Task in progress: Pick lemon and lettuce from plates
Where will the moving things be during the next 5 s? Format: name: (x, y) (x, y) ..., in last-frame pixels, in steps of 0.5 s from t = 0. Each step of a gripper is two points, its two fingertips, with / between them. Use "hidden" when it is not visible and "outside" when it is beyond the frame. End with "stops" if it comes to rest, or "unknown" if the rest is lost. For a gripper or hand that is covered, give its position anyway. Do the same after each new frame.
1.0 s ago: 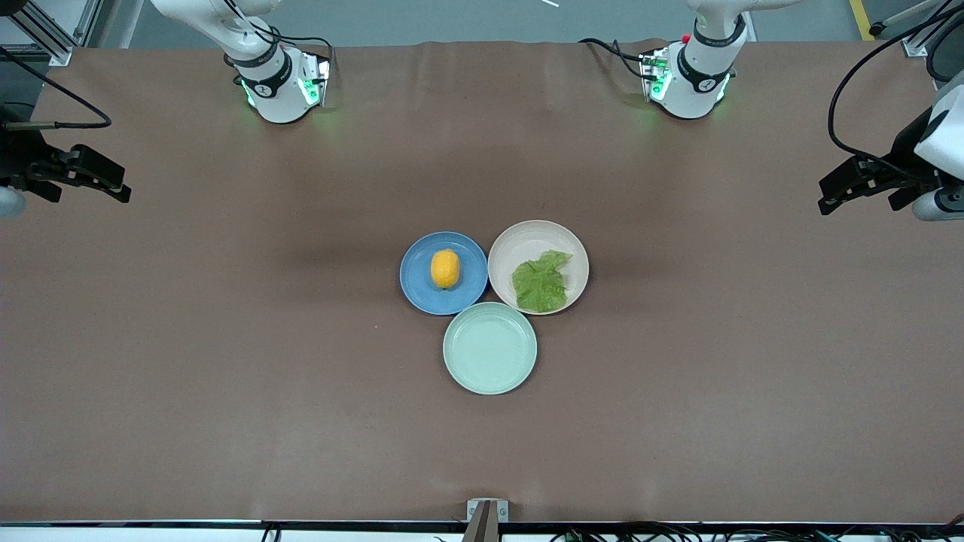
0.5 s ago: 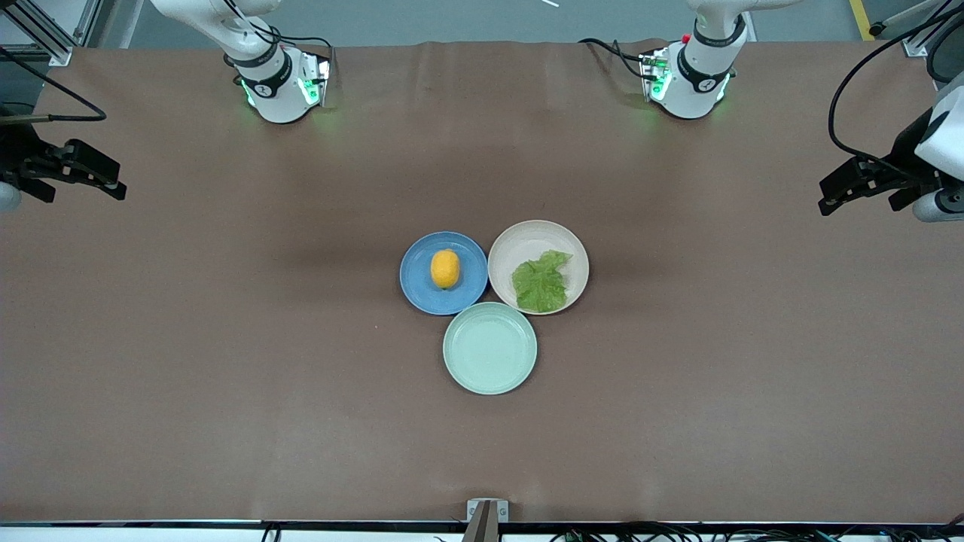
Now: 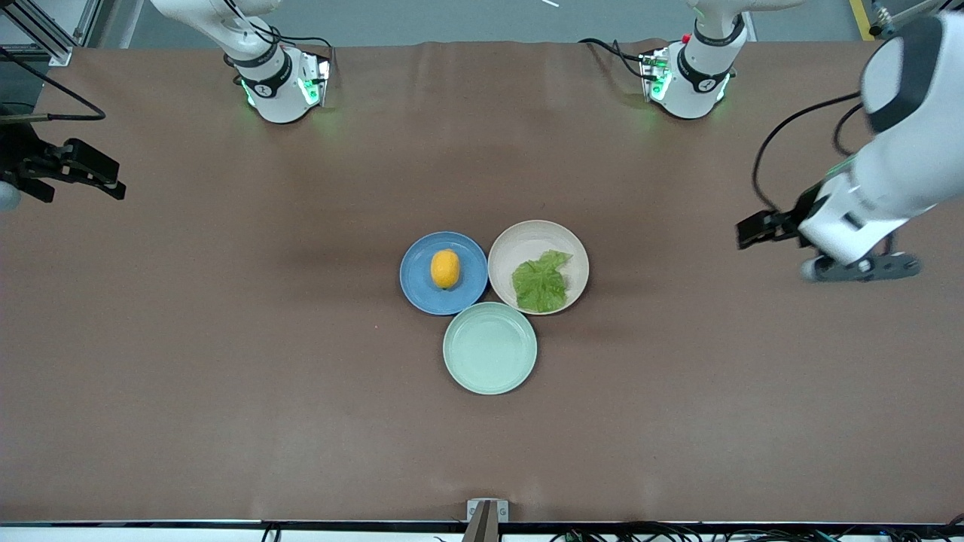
yellow lemon: (444, 269) (444, 269) (444, 269) (444, 269) (444, 269) (444, 269) (444, 269) (415, 263) (302, 259) (205, 285) (209, 295)
green lettuce leaf: (541, 282) (541, 282) (541, 282) (541, 282) (543, 282) (546, 282) (616, 289) (712, 306) (729, 325) (723, 330) (723, 330)
robot's left gripper: (739, 245)/(794, 243) (612, 286)/(654, 267) (560, 290)/(587, 261) (554, 284)/(569, 261) (553, 284)/(563, 268) (555, 282)/(556, 280) (614, 289)/(615, 288) (741, 315)/(742, 313) (742, 330)/(749, 320) (751, 344)/(776, 310) (809, 280)/(867, 260)
robot's right gripper: (54, 195)/(120, 193) (152, 188)/(216, 182) (351, 221)/(402, 218) (422, 254)/(465, 254) (422, 262)/(463, 265) (425, 268)/(463, 270) (432, 269)/(457, 270) (427, 263)/(454, 265) (268, 243)/(300, 246) (188, 291)/(217, 291) (195, 301)/(221, 301)

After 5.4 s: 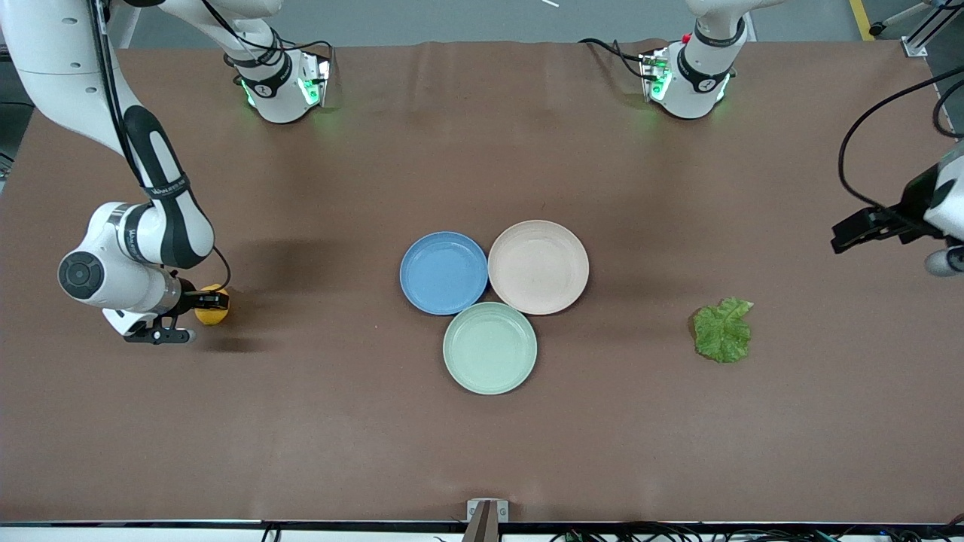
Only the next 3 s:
robot's left gripper: (839, 247)/(900, 238) (853, 221)/(917, 214) (833, 202)/(896, 197) (835, 195)/(898, 190) (835, 195)/(897, 190) (820, 191)/(882, 188) (812, 190)/(875, 187)
robot's right gripper: (196, 305)/(222, 305) (166, 299)/(208, 299) (78, 222)/(134, 219) (33, 181)/(99, 176) (29, 188)/(96, 183) (9, 179)/(78, 176) (11, 169)/(80, 165)

